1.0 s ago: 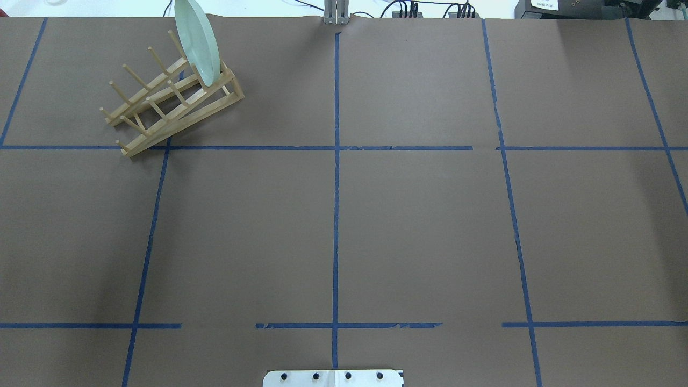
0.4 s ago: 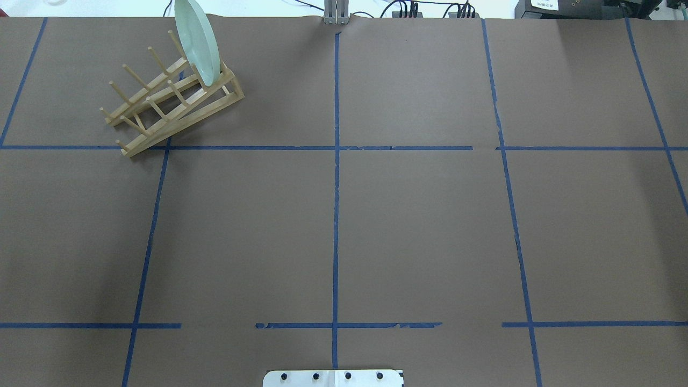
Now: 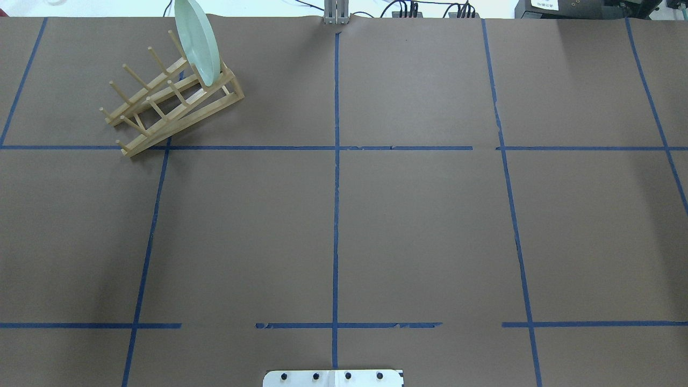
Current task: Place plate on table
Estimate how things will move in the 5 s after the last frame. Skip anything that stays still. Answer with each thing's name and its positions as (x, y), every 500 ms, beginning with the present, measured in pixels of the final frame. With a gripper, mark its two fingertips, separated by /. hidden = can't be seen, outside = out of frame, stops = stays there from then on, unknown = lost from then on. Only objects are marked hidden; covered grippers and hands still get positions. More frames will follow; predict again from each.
pale green plate: (198, 39) (198, 39) (198, 39) (198, 39) (198, 39) (198, 39) (198, 39) (199, 31) (207, 14) (230, 77) (241, 174)
robot's left gripper: outside outside outside (92, 32)/(114, 2) (147, 19)/outside (174, 21)/outside (192, 17)/outside (200, 0)/outside outside (237, 27)/(238, 25) (265, 145)/(266, 144)

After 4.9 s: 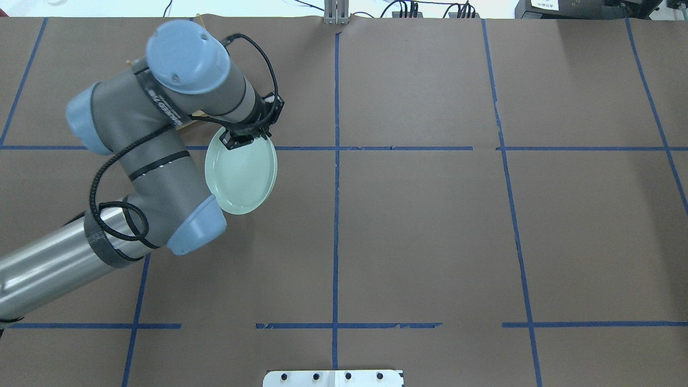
pale green plate: (241, 170) (242, 199) (238, 222) (238, 228) stops
robot's left gripper: (265, 134)/(266, 133) (276, 186)/(277, 185) (267, 209)/(279, 206) (203, 120)/(248, 114) (40, 48)/(92, 52) outside outside outside outside outside outside

